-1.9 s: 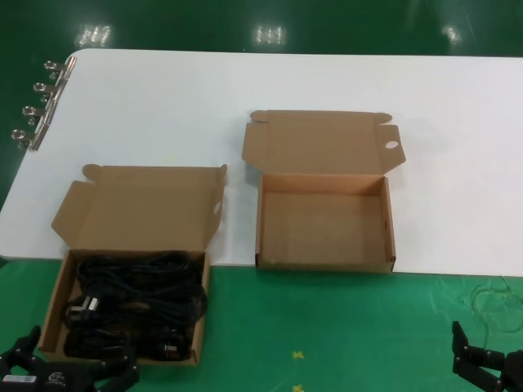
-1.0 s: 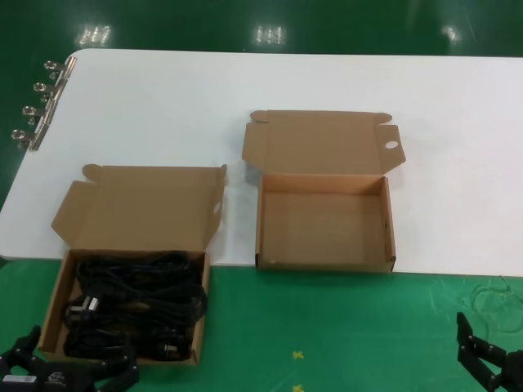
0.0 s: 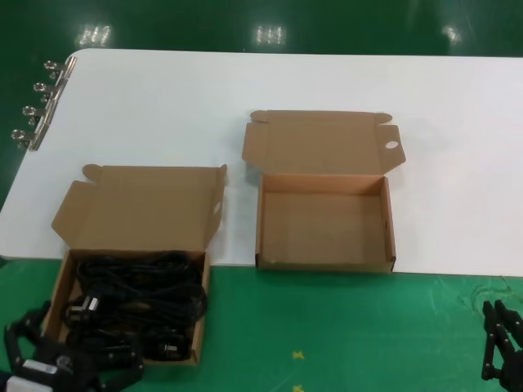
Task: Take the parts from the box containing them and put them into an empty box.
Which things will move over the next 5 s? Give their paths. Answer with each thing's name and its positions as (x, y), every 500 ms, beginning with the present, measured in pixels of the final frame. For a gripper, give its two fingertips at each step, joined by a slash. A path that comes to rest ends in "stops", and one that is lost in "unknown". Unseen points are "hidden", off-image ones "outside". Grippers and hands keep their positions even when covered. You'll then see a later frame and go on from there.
black bundled power cable: (137, 301) (137, 301) (137, 301) (137, 301) (138, 300) (140, 294) (140, 291) (138, 283) (179, 262) (250, 235) (318, 208)
robot's left gripper: (55, 305)/(142, 331) (91, 247)/(138, 323) (107, 269)/(111, 353) (140, 249)/(138, 329) (153, 248)/(147, 317) (150, 253)/(146, 311) (149, 273)/(147, 301) (144, 277)/(144, 290) (146, 247)/(146, 259) (235, 223)/(234, 234) (316, 203)/(316, 215)
robot's right gripper: (483, 326)/(499, 325) (487, 326)/(494, 325) (486, 326)/(495, 325) (479, 327)/(503, 326) (465, 333)/(521, 329) (457, 339)/outside (454, 342)/outside stops

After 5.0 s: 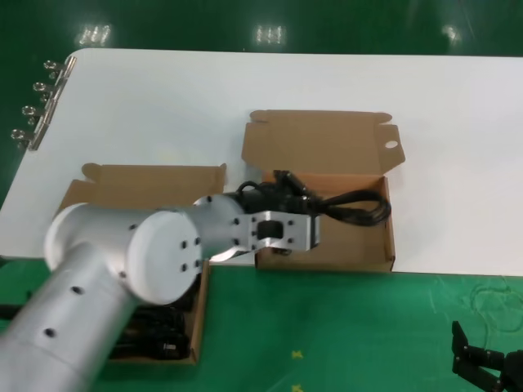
black bundled power cable: (318, 208) (337, 197) (320, 197) (324, 226) stops
robot's left gripper: (316, 203)/(316, 215) (335, 191)/(334, 202) (318, 184)/(317, 199) (314, 172)/(313, 201) (313, 158)/(314, 218) (293, 172)/(315, 243) (249, 195)/(297, 261) (191, 229)/(257, 278) (123, 273)/(202, 302) (58, 319)/(146, 329) (56, 321)/(145, 330)

